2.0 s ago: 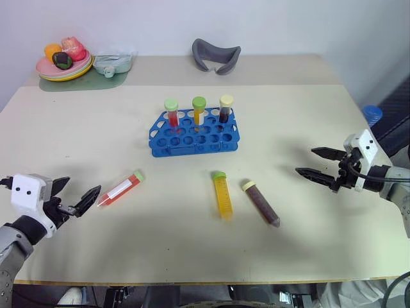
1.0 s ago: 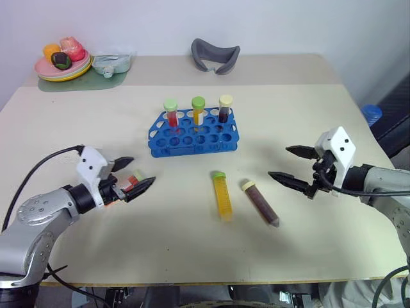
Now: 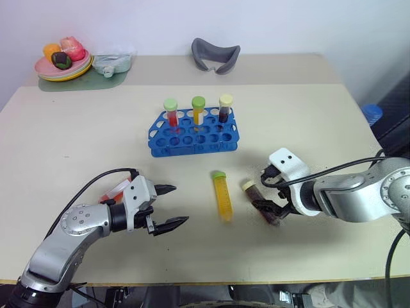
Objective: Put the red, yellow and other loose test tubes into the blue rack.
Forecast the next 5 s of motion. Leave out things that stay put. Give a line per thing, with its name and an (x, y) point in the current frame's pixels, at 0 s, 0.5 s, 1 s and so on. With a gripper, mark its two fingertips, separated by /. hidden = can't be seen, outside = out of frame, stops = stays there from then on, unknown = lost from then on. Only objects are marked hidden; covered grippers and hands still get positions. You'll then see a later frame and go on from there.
dark brown test tube with cream cap: (261, 203) (261, 203) (265, 202) (231, 117) (225, 119) (225, 119) (227, 121) (228, 130) stops
left gripper: (177, 187)/(189, 217) (179, 185)/(193, 214) (179, 180)/(193, 209) (154, 162)/(176, 180) (157, 158)/(180, 174) (158, 159)/(181, 176) (159, 159)/(181, 176) (158, 158)/(180, 176) (154, 157)/(175, 177) (154, 159)/(174, 179) (155, 160)/(176, 182)
right gripper: (265, 180)/(252, 203) (264, 189)/(245, 203) (263, 191)/(252, 197) (234, 105)/(220, 110) (233, 102)/(215, 107) (233, 104)/(215, 108) (236, 108)/(218, 112) (253, 89)/(222, 101) (257, 115)/(228, 130) (245, 158)/(220, 173) (228, 173)/(206, 184)

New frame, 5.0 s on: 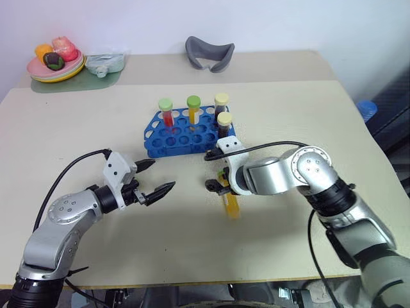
yellow test tube with green cap: (229, 195) (231, 195) (245, 191) (247, 191) (247, 195) (247, 199) (242, 194) (219, 157) (196, 121) (190, 111) (197, 121)
left gripper: (155, 160)/(176, 182) (157, 160)/(176, 182) (158, 161)/(177, 182) (167, 185)/(181, 212) (171, 190)/(183, 220) (172, 191)/(184, 221) (171, 188)/(184, 217) (160, 176)/(177, 201) (149, 165)/(171, 184) (142, 153)/(166, 171) (143, 149)/(168, 166)
right gripper: (228, 173)/(206, 184) (238, 176)/(220, 185) (247, 177)/(234, 182) (246, 178)/(233, 183) (248, 180)/(234, 190) (251, 182)/(236, 196) (250, 179)/(234, 196) (226, 146)/(211, 161) (202, 113)/(187, 126) (196, 105)/(182, 114) (202, 115)/(189, 122)

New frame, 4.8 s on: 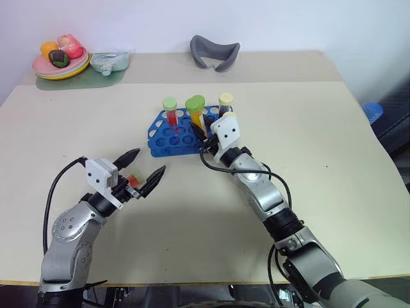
yellow test tube with green cap: (197, 121) (195, 121) (194, 123) (197, 130) (197, 132) (198, 132) (200, 132) (198, 132) (201, 132) stops
red test tube with pale green cap: (120, 189) (120, 189) (120, 189) (120, 189) (120, 189) (120, 189) (118, 186) (113, 185) (119, 149) (147, 117) (169, 118)
left gripper: (140, 148)/(166, 166) (146, 151)/(170, 167) (147, 152)/(171, 169) (133, 144)/(159, 162) (122, 157)/(145, 173) (118, 170)/(136, 187) (116, 175)/(129, 187) (112, 176)/(122, 185) (118, 136)/(130, 145) (142, 104)/(156, 109) (161, 108)/(177, 111)
right gripper: (203, 115)/(190, 122) (201, 116)/(188, 123) (200, 118)/(186, 125) (203, 85)/(176, 104) (208, 126)/(195, 159) (207, 157)/(203, 195) (204, 160)/(201, 199) (203, 159)/(199, 198) (207, 155)/(202, 193) (216, 148)/(206, 182) (222, 145)/(208, 176)

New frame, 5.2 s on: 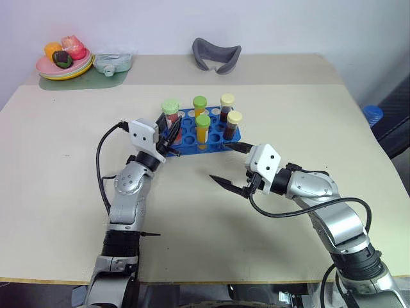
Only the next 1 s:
red test tube with pale green cap: (174, 123) (178, 128) (175, 134)
left gripper: (165, 112)/(181, 116) (171, 118)/(189, 123) (132, 96)/(163, 109)
right gripper: (223, 144)/(209, 175) (223, 144)/(209, 175) (253, 141)/(236, 167)

